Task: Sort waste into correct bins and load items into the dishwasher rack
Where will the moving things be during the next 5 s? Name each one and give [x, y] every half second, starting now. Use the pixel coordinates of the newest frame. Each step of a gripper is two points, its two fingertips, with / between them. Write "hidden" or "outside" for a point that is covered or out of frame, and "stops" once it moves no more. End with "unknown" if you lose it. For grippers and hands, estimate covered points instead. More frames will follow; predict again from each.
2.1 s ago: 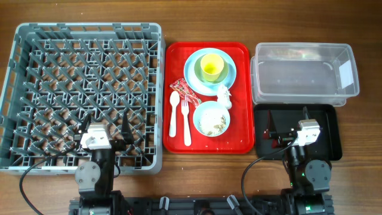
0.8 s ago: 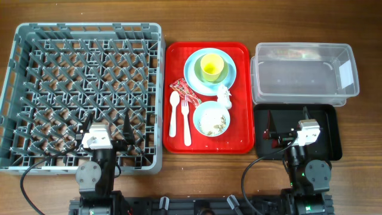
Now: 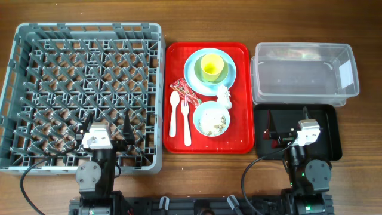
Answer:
robot's left gripper: [92, 114]/[125, 113] [94, 114]/[127, 113] [126, 114]/[151, 123] [116, 103]/[144, 100] [149, 98]/[149, 98] [182, 116]/[196, 115] [184, 122]/[190, 122] [185, 127]/[189, 127] [192, 129]/[195, 129] [184, 122]/[189, 122] [186, 119]/[188, 119]

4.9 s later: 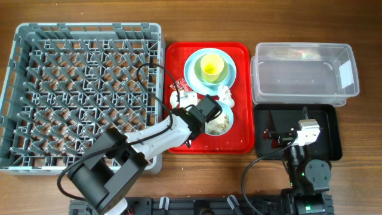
white plastic spoon: [174, 113] [171, 109] [173, 84] stops
white plastic fork: [186, 122] hidden [178, 121] [178, 121] [181, 119] [182, 119] hidden hidden hidden [150, 122] [153, 122]
robot's left gripper: [183, 121]/[190, 121] [179, 118]/[179, 118] [169, 94]/[170, 94] [174, 112]/[180, 113] [182, 113]/[186, 113] [182, 110]/[191, 111] [186, 110]/[186, 110] [173, 100]/[173, 100] [145, 90]/[145, 90] [143, 99]/[156, 97] [160, 64]/[165, 63]

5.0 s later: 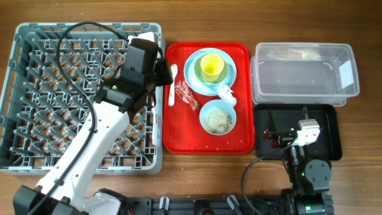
white plastic spoon: [173, 84] hidden hidden hidden hidden hidden hidden [182, 105] [183, 109] stops
red candy wrapper: [186, 95] [186, 95] [186, 95] [186, 95] [186, 95] [186, 96] [187, 103] [190, 119] [193, 124] stops
robot's left gripper: [160, 64]/[165, 63] [176, 67]/[181, 67] [176, 77]/[179, 77] [174, 81]/[177, 81] [176, 75]/[179, 75] [170, 76]/[172, 76] [172, 80]/[175, 80] [181, 94]/[183, 94] [177, 107]/[187, 108] [178, 97]/[189, 98] [176, 97]/[188, 97]

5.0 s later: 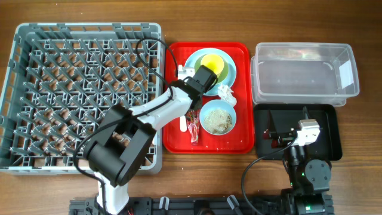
white plastic spoon: [183, 109] [182, 109] [182, 109] [181, 109] [178, 109] [178, 109] hidden hidden [151, 108] stops
robot's left gripper: [176, 97]/[188, 97] [177, 96]/[185, 96] [179, 96]/[184, 96] [179, 97]/[182, 97] [179, 97]/[179, 97] [179, 97]/[180, 97] [154, 76]/[154, 76] [147, 84]/[147, 84] [142, 89]/[147, 88] [161, 99]/[170, 97] [131, 104]/[163, 94]

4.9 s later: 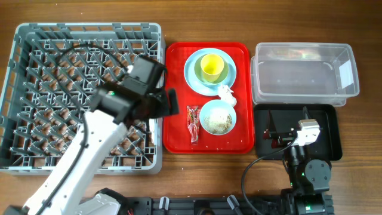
light blue bowl: [218, 117] [218, 117] [218, 117] [218, 117] [218, 117] [218, 117] [218, 117] [218, 117] [221, 119] [253, 114] [298, 115]
robot's left gripper: [142, 110]/[173, 103] [80, 117]/[113, 104] [75, 124]/[108, 113] stops
robot's right gripper: [269, 110]/[302, 108] [264, 117]/[296, 109] [247, 109]/[271, 98] [198, 123]/[211, 117] [194, 121]/[207, 118] [195, 118]/[201, 117] [200, 121]/[203, 120] [200, 123]/[202, 122] [201, 123]/[201, 123] [218, 116]/[218, 116] [295, 106]/[295, 106]

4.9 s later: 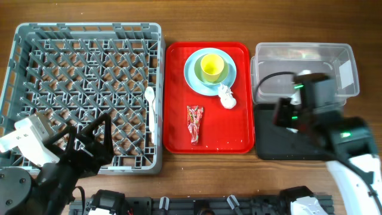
light blue bowl: [301, 115] [286, 117] [284, 119] [294, 119] [292, 120] [291, 120] [292, 117] [293, 114] [289, 118] [275, 108] [243, 122]
robot's right gripper: [282, 107]/[282, 107] [282, 114]/[282, 114] [295, 108]/[295, 108] [300, 112]/[300, 112] [300, 112]/[300, 112] [300, 112]/[300, 112] [303, 108]/[302, 108] [304, 104]/[304, 104] [300, 106]/[300, 106] [277, 93]/[277, 93] [216, 125]/[217, 125]

